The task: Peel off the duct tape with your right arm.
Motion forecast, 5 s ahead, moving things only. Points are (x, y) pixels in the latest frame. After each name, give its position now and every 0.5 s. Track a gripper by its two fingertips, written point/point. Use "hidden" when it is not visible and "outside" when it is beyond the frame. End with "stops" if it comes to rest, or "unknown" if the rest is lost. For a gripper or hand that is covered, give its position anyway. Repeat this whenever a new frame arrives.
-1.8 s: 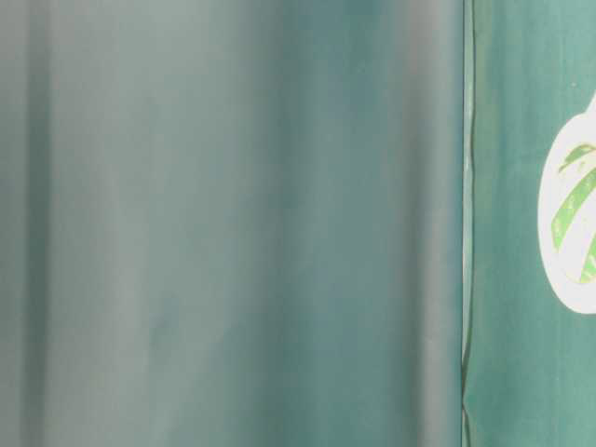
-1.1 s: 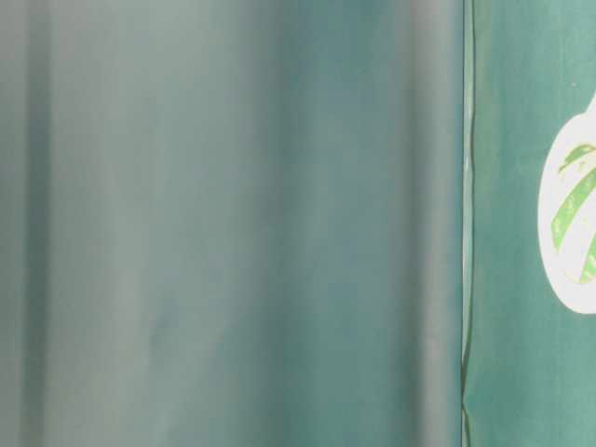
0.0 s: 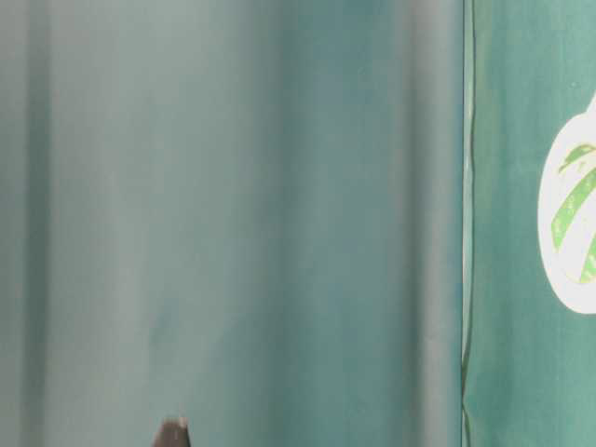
white duct tape roll: (592, 212) (592, 212) (592, 212) (592, 212) (592, 212) (592, 212) (592, 212) (592, 212) (592, 212) (564, 207) (516, 201)
left gripper: (183, 418)/(169, 421) (219, 299)/(198, 302) (284, 250)/(258, 248) (370, 252)/(340, 242) (461, 253)/(421, 237) (545, 242)/(509, 227) (594, 230)/(589, 215) (594, 224)/(594, 213) (594, 218)/(594, 211) (594, 206)/(578, 204) (571, 195)/(537, 198)

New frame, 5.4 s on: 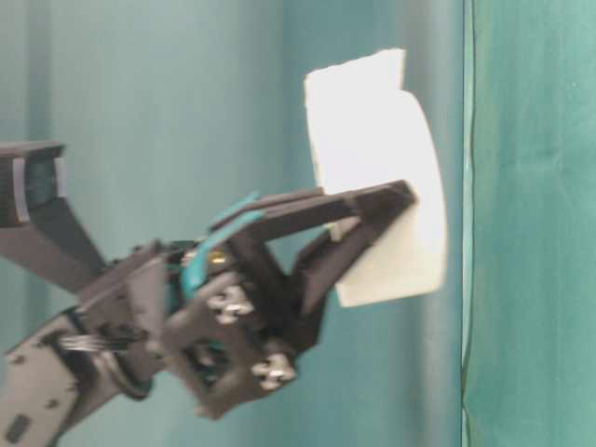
white duct tape roll: (378, 189) (333, 194) (331, 192) (331, 192) (331, 192) (331, 195) (332, 195) (334, 193) (338, 191) (348, 186) (293, 164)
left gripper: (413, 193)/(391, 194) (365, 193)/(348, 193) (362, 191)/(346, 191) (362, 191)/(346, 191) (363, 191)/(346, 191) (362, 192)/(346, 192) (363, 193)/(346, 193) (370, 192)/(350, 191) (377, 191)/(352, 186) (393, 197)/(358, 184) (346, 189)/(302, 175)
right gripper: outside outside (281, 0)/(264, 1) (310, 43)/(293, 76) (322, 83)/(292, 89) (317, 97)/(300, 95) (311, 102)/(305, 100) stops

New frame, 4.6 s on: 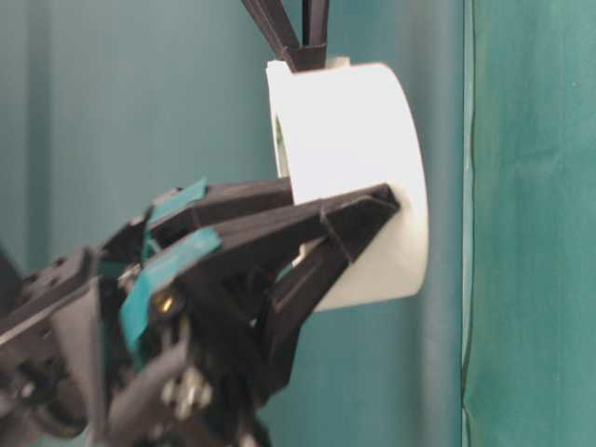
white duct tape roll: (350, 184) (275, 158) (201, 132) (142, 121) (108, 133) (74, 144) (38, 174) (13, 204) (38, 210) (105, 242) (172, 273)
left gripper: (397, 199)/(359, 184) (331, 186)/(285, 173) (264, 172)/(210, 161) (197, 166)/(142, 155) (128, 173)/(82, 158) (59, 179)/(23, 162) outside outside outside outside outside
right gripper: (312, 97)/(307, 95) (313, 100)/(308, 98) (313, 103)/(308, 100) (317, 106)/(311, 103) (323, 110)/(317, 107) (330, 114)/(323, 111) (348, 111)/(337, 107) (367, 105)/(351, 99) (367, 106)/(350, 99) stops

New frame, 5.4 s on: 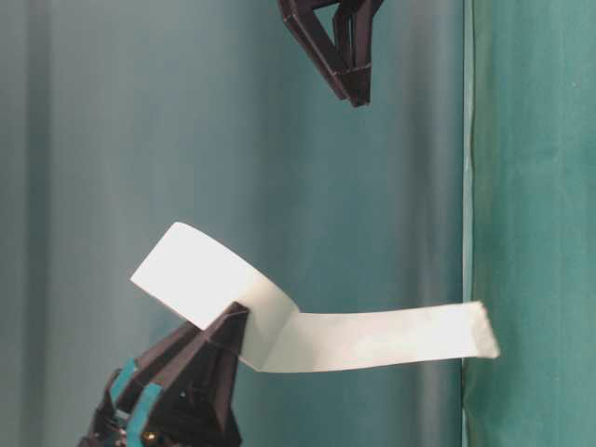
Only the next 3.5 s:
white duct tape roll: (223, 298) (266, 289) (310, 270) (350, 243) (407, 228) (492, 227) (555, 240) (570, 242)
left gripper: (245, 308)/(216, 307) (291, 303)/(258, 304) (342, 287)/(301, 290) (388, 263)/(338, 268) (450, 254)/(389, 257) (537, 261)/(473, 257) (594, 284)/(550, 270) (594, 289)/(563, 274)

